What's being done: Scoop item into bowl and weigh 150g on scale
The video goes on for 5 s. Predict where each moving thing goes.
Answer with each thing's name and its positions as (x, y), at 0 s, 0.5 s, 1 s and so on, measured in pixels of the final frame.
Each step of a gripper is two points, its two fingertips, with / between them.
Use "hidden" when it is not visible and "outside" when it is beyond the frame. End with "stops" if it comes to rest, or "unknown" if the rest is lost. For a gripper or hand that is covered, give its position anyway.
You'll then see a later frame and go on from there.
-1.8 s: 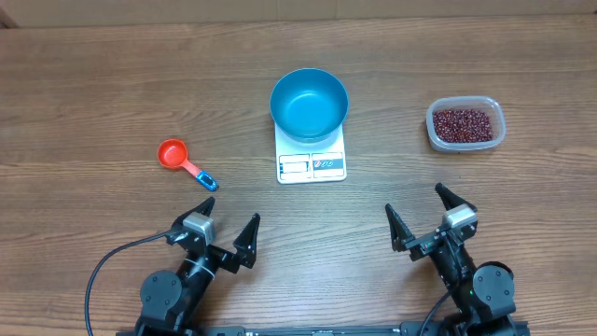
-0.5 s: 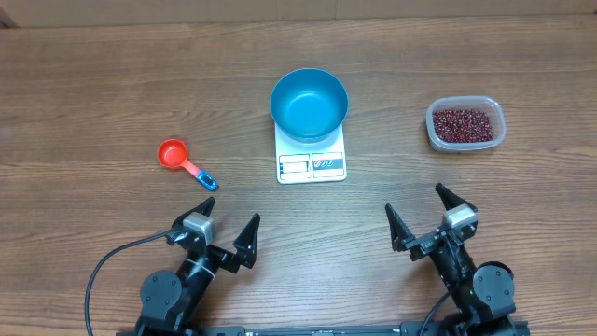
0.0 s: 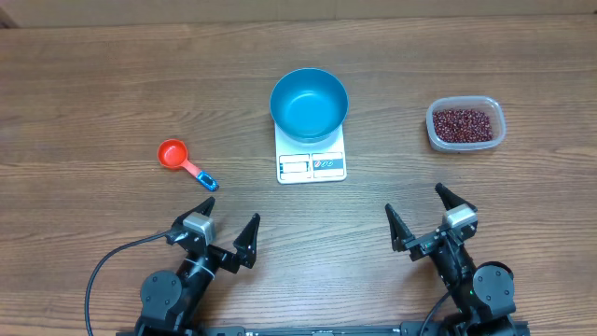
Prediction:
robot's left gripper: (215, 199)/(257, 216) (215, 199)/(257, 216) (214, 199)/(257, 215) (215, 200)/(257, 215) (189, 207)/(236, 212) (176, 189)/(227, 183) (188, 186)/(236, 180) (172, 192)/(217, 172) (158, 207)/(193, 176) (166, 186)/(195, 156) (176, 181)/(200, 154)

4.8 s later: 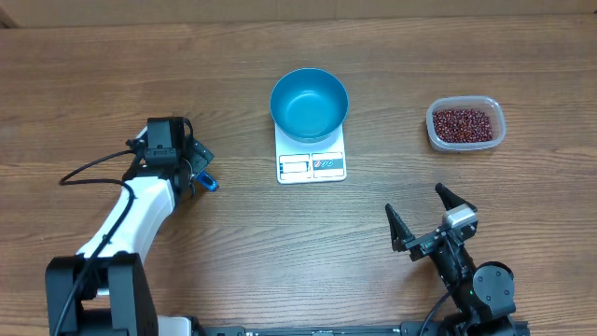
red scoop with blue handle: (185, 163) (185, 163) (185, 163) (183, 165) (183, 165) (190, 141) (234, 113) (284, 123) (317, 140) (315, 146) (315, 146)
robot's left gripper: (172, 180)/(198, 152) (180, 177)/(198, 156) (183, 177)/(198, 161) (187, 172)/(193, 166) (188, 170)/(191, 167) (192, 150)/(196, 147) (239, 114)/(243, 112) (301, 135)/(305, 133) (319, 147)/(323, 143) stops
robot's right gripper: (390, 205)/(435, 186) (390, 205)/(435, 186) (390, 205)/(435, 186) (390, 205)/(435, 186) (390, 205)/(435, 186) (390, 205)/(435, 186) (390, 205)/(435, 186) (391, 203)/(433, 188) (402, 195)/(415, 198) (395, 204)/(402, 198) (383, 204)/(393, 199)

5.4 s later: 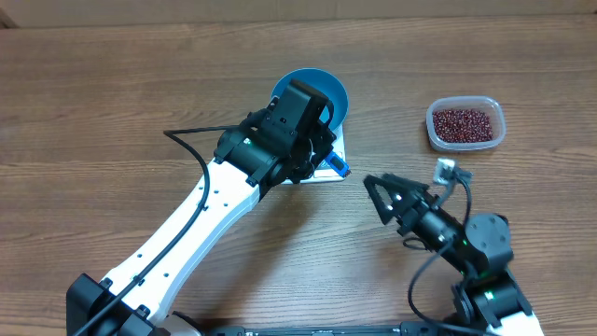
red scoop with blue handle: (315, 146) (315, 146) (316, 146) (317, 147) (325, 145) (358, 139) (386, 143) (389, 147) stops
robot's left gripper: (321, 147)/(325, 143) (321, 147)/(325, 143) (321, 147)/(325, 143) (321, 148)/(325, 143) (299, 149)/(344, 129) (284, 141)/(335, 145) stops
robot's right gripper: (365, 177)/(380, 174) (327, 160)/(340, 159) (327, 156)/(335, 156) (330, 157)/(330, 157) (340, 161)/(340, 161) (376, 159)/(376, 159) (397, 161)/(397, 161) (399, 164)/(399, 164) stops

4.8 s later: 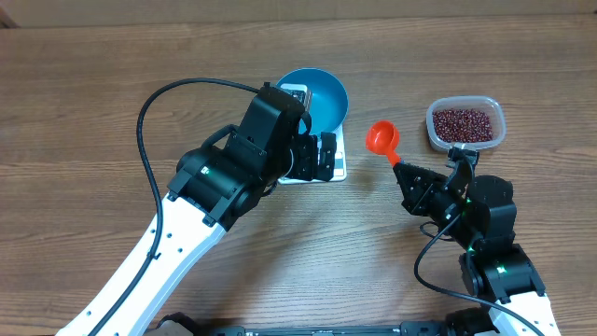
red scoop with blue handle: (390, 150) (390, 151) (391, 152) (391, 153) (391, 156) (391, 163) (395, 166) (403, 170) (404, 176) (412, 181) (421, 181)
robot's left gripper: (283, 140)/(335, 146) (283, 140)/(335, 146) (283, 140)/(335, 146) (283, 140)/(335, 146) (283, 140)/(335, 146) (283, 140)/(335, 146) (283, 140)/(335, 146) (285, 138)/(336, 144) (297, 140)/(323, 143) (305, 153)/(305, 153) (314, 164)/(314, 164)
robot's right gripper: (399, 167)/(399, 167) (400, 168)/(400, 168) (400, 168)/(400, 168) (400, 169)/(400, 169) (400, 170)/(400, 170) (399, 183)/(399, 183) (404, 176)/(404, 176) (410, 182)/(410, 182) (411, 191)/(411, 191) (419, 193)/(419, 193) (431, 185)/(431, 185)

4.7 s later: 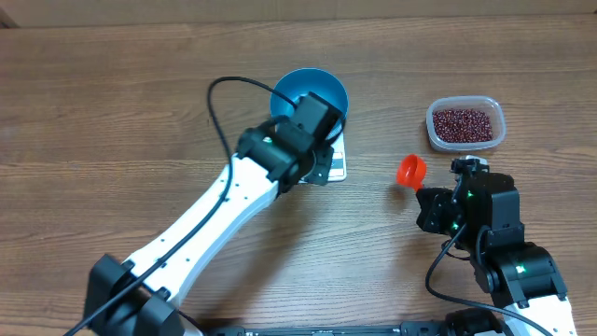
red scoop with blue handle: (417, 183) (423, 180) (430, 177) (437, 175) stops
robot's left gripper: (311, 162)/(312, 162) (317, 163)/(317, 163) (320, 165)/(320, 165) (319, 159)/(319, 159) (319, 160)/(319, 160) (318, 161)/(318, 161) (316, 164)/(317, 164) (331, 141)/(331, 141) (294, 151)/(294, 151) (250, 161)/(271, 170) (245, 145)/(296, 168)
robot's right gripper: (423, 194)/(423, 194) (439, 185)/(439, 185) (440, 185)/(440, 185) stops

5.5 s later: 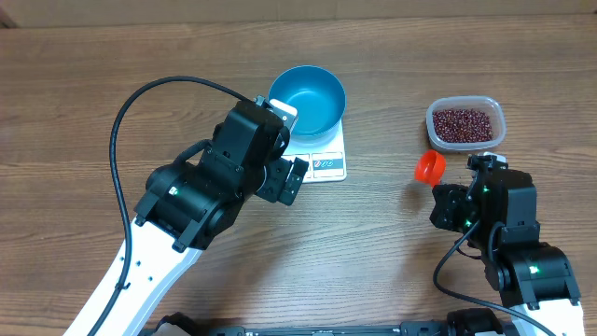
red scoop with blue handle: (436, 179) (436, 168) (465, 133) hidden hidden hidden hidden (471, 126) (470, 129) stops
robot's right gripper: (439, 190)/(439, 190) (436, 186)/(436, 186) (475, 134)/(475, 134) (487, 112)/(487, 112) (483, 123)/(483, 123) (467, 130)/(467, 130) (460, 133)/(461, 133) (465, 132)/(465, 132) (461, 135)/(461, 135) (471, 137)/(471, 137) (476, 142)/(476, 142)

